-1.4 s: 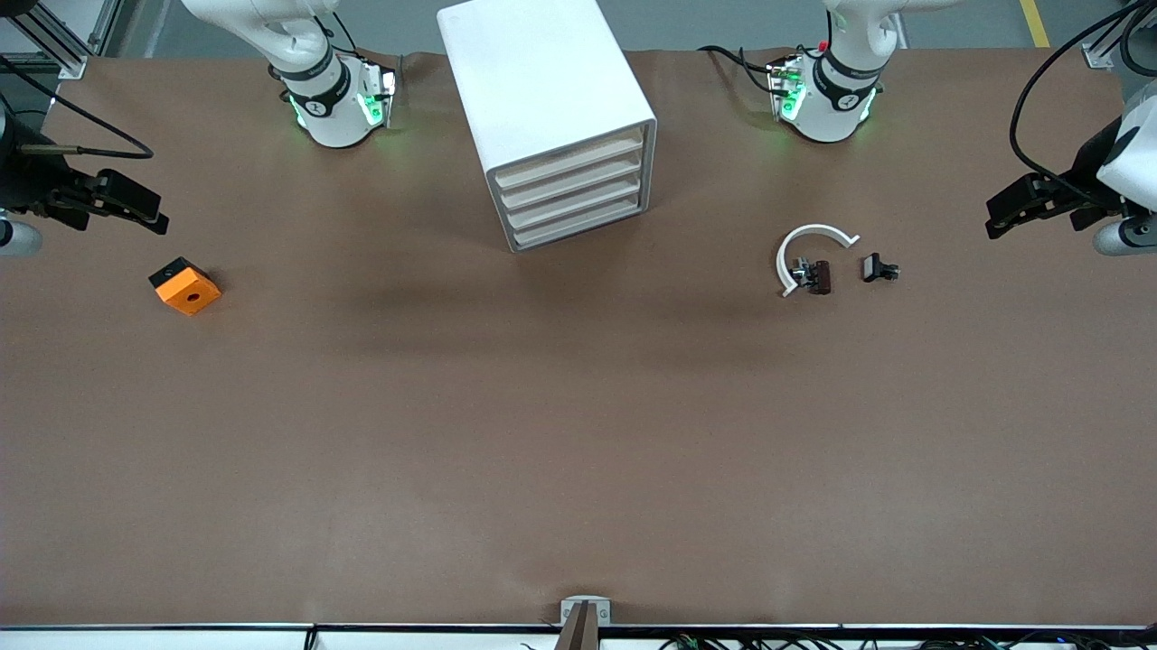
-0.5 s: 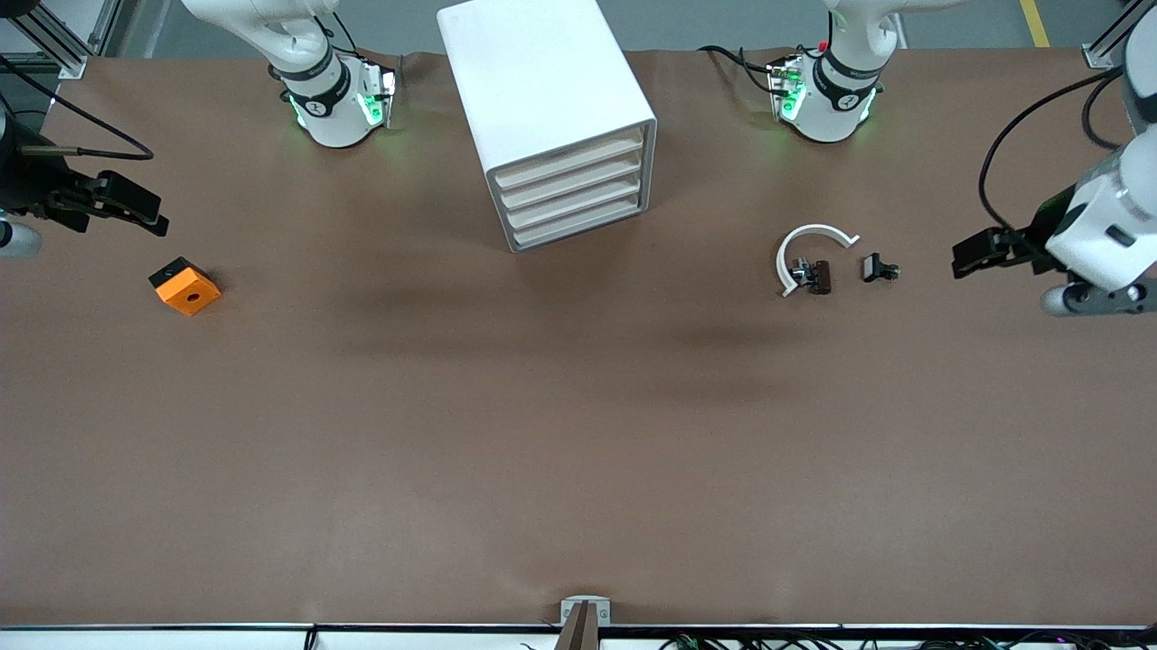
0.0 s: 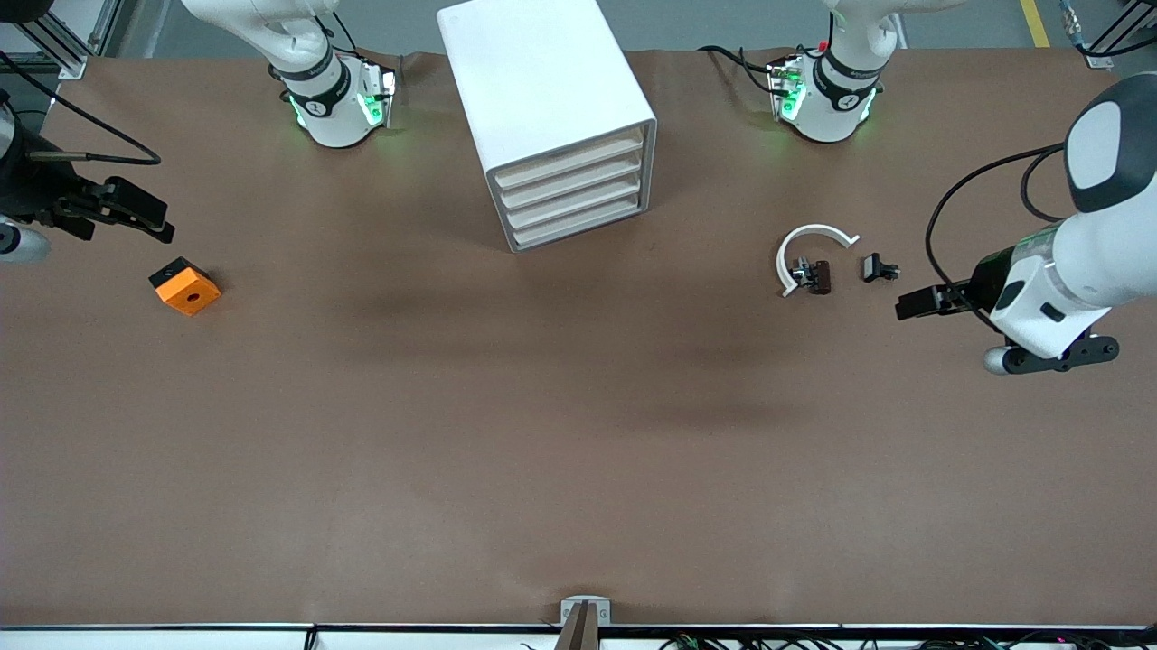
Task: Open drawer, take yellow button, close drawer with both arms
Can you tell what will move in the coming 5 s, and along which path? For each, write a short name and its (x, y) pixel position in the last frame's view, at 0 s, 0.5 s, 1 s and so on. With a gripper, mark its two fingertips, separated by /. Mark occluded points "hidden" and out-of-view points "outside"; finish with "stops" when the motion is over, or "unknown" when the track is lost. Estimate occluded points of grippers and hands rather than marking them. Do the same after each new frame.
robot's left gripper: (899, 313)/(961, 304) (779, 320)/(828, 285) (704, 330)/(729, 280) (676, 320)/(684, 269) (633, 289)/(640, 240) (604, 264)/(602, 218) (584, 230)/(580, 192) (570, 201)/(570, 175) (563, 184)/(563, 161) (562, 174)/(561, 160) (563, 171)/(563, 165)
robot's right gripper: (95, 233)/(169, 236) (105, 237)/(179, 238) (121, 239)/(194, 241) (122, 241)/(195, 244) (125, 245)/(199, 246) (158, 254)/(231, 252) (215, 245)/(289, 242) (295, 221)/(364, 232) (363, 196)/(427, 216) (376, 190)/(439, 211) (380, 190)/(443, 210)

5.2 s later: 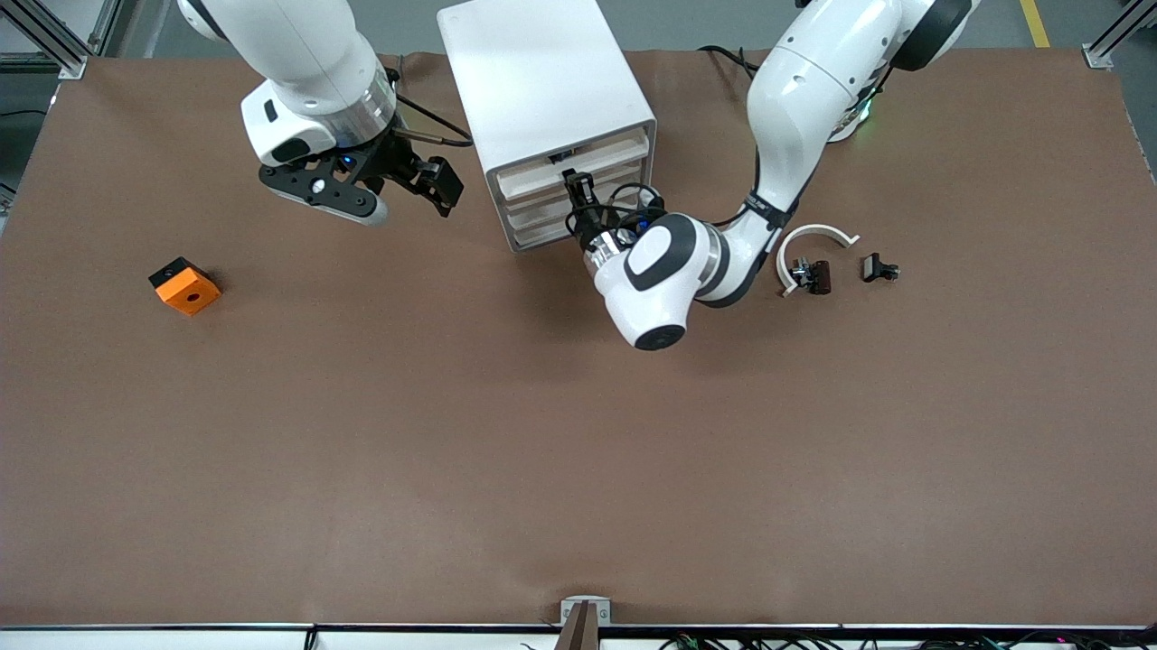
white cabinet drawer: (560, 119) (572, 153) (582, 186) stops
yellow button with black body: hidden hidden (588, 195) (588, 195) (588, 195) (588, 195) (588, 195) (588, 195) (588, 195) (525, 204) (347, 242)
robot's left gripper: (568, 179)/(567, 173) (589, 219)/(588, 213) (611, 256)/(610, 248) (624, 284)/(622, 250) (687, 337)/(690, 287) (740, 351)/(753, 300) (766, 356)/(801, 314) (762, 353)/(804, 317) (748, 356)/(790, 320) (713, 358)/(757, 326) (691, 354)/(734, 323)
robot's right gripper: (383, 188)/(446, 208) (414, 186)/(472, 213) (491, 173)/(543, 205) (537, 182)/(584, 214) (551, 184)/(591, 221) (560, 179)/(594, 218) (568, 182)/(599, 217) (566, 204)/(581, 222) (570, 203)/(584, 221) (511, 210)/(530, 228) (324, 263)/(351, 272)

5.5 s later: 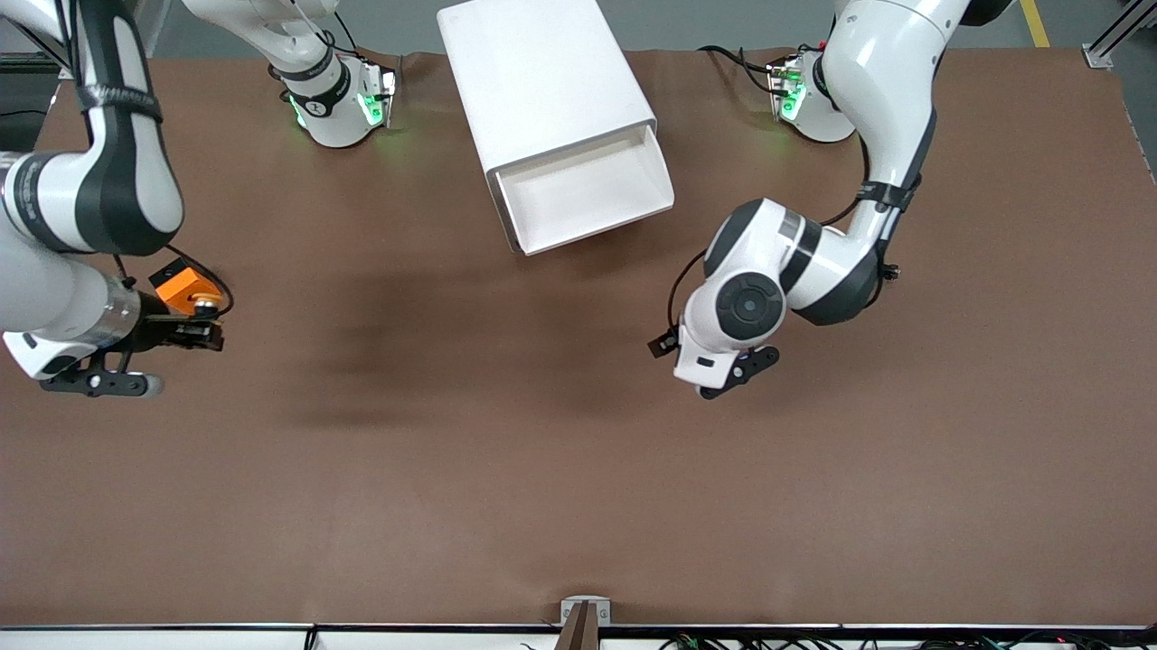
white cabinet drawer: (582, 186) (582, 186) (580, 181) (574, 162) (567, 138) (561, 122) stops
yellow button with black body: (204, 323) (214, 356) (231, 375) stops
robot's left gripper: (664, 342)/(710, 316) (605, 312)/(653, 294) (581, 258)/(630, 245) (561, 225)/(609, 212) (548, 203)/(596, 190) (543, 190)/(591, 178) (566, 227)/(614, 212) (659, 323)/(706, 298) (761, 368)/(812, 340) (860, 355)/(921, 329) (957, 310)/(1031, 297)
robot's right gripper: (193, 342)/(219, 343) (198, 374)/(220, 376) (218, 393)/(239, 394) (204, 394)/(247, 397) (184, 373)/(236, 374) (149, 318)/(210, 316) (98, 277)/(171, 273) (68, 263)/(145, 259) (67, 260)/(142, 256) (64, 252)/(138, 248) (64, 251)/(138, 248)

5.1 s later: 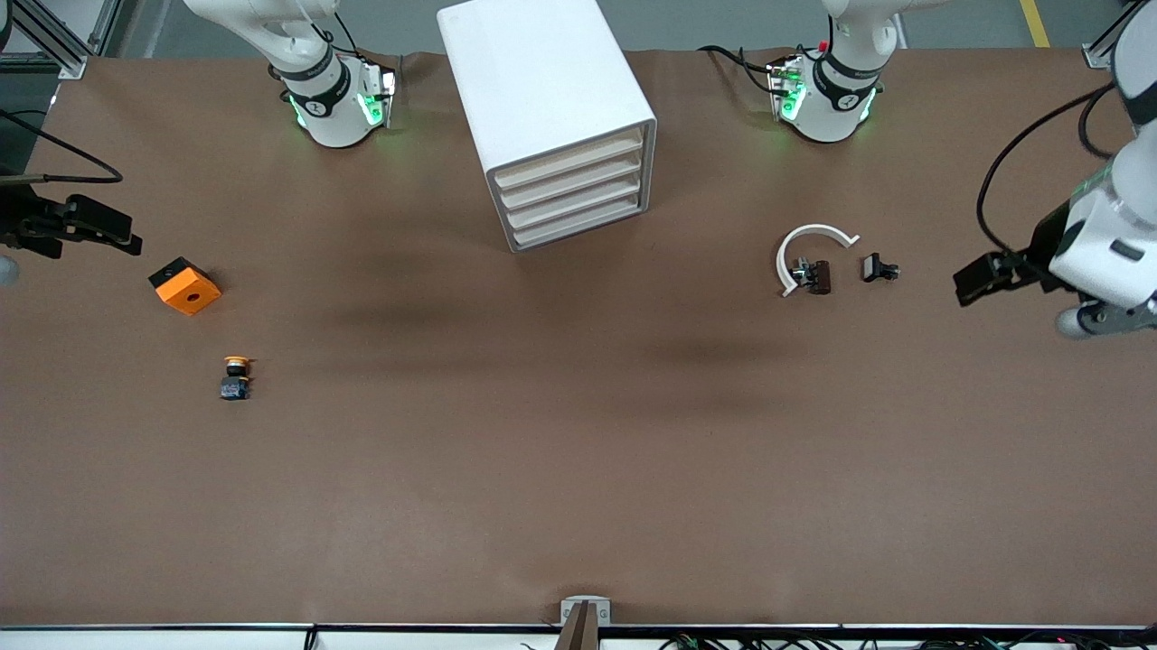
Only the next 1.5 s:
robot's left gripper: (963, 297)/(1039, 284) (985, 220)/(1060, 211) (966, 188)/(1040, 181) (968, 190)/(1043, 186)

